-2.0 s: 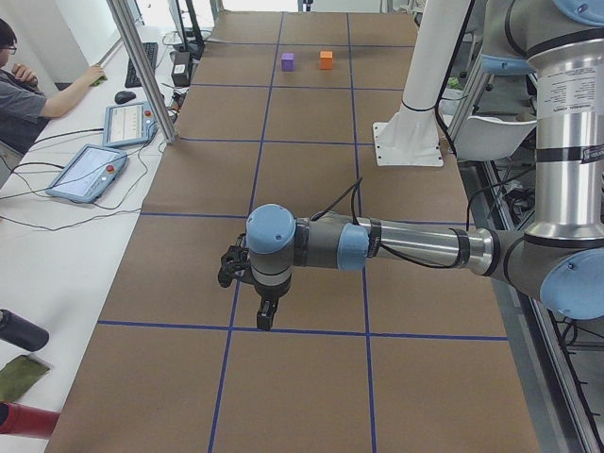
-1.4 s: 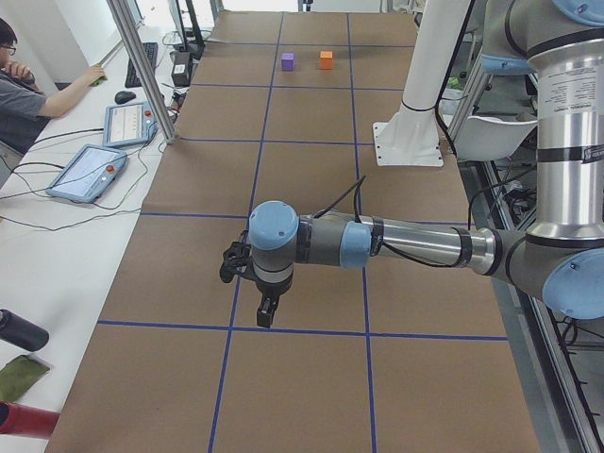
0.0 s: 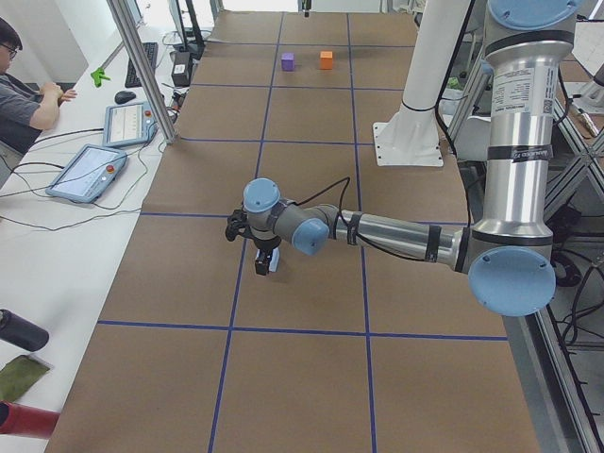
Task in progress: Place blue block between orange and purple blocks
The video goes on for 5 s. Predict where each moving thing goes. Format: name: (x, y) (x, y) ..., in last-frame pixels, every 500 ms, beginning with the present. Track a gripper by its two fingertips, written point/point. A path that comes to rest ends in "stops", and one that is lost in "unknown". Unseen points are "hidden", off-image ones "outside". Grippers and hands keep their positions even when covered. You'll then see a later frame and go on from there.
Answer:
light blue block: (268, 258) (268, 258) (268, 258) (266, 235) (264, 207) (274, 179) (290, 150) (299, 136) stops
robot's left gripper: (266, 271)/(275, 246) (268, 264)/(275, 241) (268, 267)/(275, 245) (266, 260)/(271, 246) (266, 228)/(270, 215) (275, 173)/(276, 162) (293, 146)/(292, 137) (304, 145)/(303, 135) (300, 138)/(300, 123) (291, 140)/(294, 124) (261, 186)/(272, 169)
robot's right gripper: (309, 21)/(306, 14) (309, 21)/(306, 14) (309, 21)/(306, 14) (309, 21)/(306, 14) (309, 20)/(306, 13) (309, 20)/(306, 14) (309, 21)/(306, 14) (309, 21)/(306, 14) (308, 20)/(306, 13) (302, 26)/(301, 20) (297, 42)/(297, 37)

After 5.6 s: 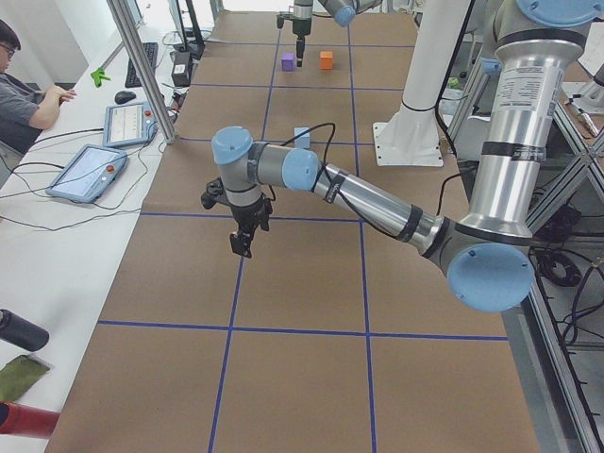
light blue block: (302, 138) (302, 138) (302, 138) (302, 138) (301, 133) (295, 109) (289, 86) (286, 65) (292, 59) (298, 52) (303, 51)
robot's left gripper: (249, 257)/(265, 232) (262, 311)/(277, 279) (265, 312)/(279, 280) (266, 310)/(280, 277) (266, 309)/(280, 277) (268, 310)/(282, 278) (267, 315)/(279, 282) (264, 319)/(275, 285) stops
robot's right gripper: (301, 70)/(302, 63) (306, 97)/(306, 87) (303, 123)/(303, 112) (302, 138)/(301, 125) (305, 146)/(304, 132) (303, 143)/(302, 135) (293, 110)/(293, 103) (289, 68)/(289, 61) (298, 50)/(298, 44) (304, 56)/(305, 51) (310, 64)/(310, 58)

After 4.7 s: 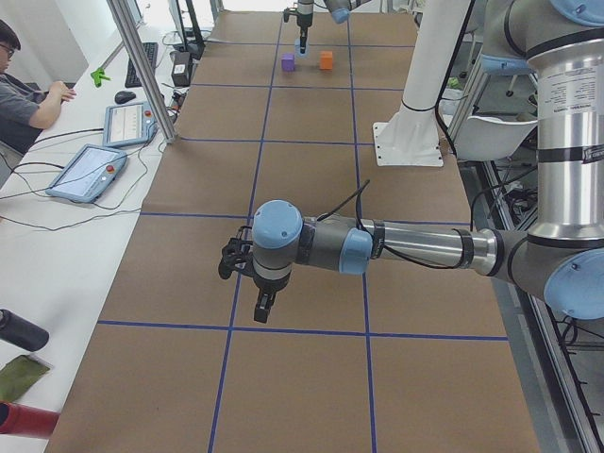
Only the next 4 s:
light blue block: (301, 48) (304, 53) (307, 59) stops
robot's right gripper: (307, 61)/(308, 56) (311, 66)/(311, 60) (311, 67)/(311, 58) (307, 53)/(306, 45) (306, 21)/(303, 13) (313, 14)/(310, 6) stops

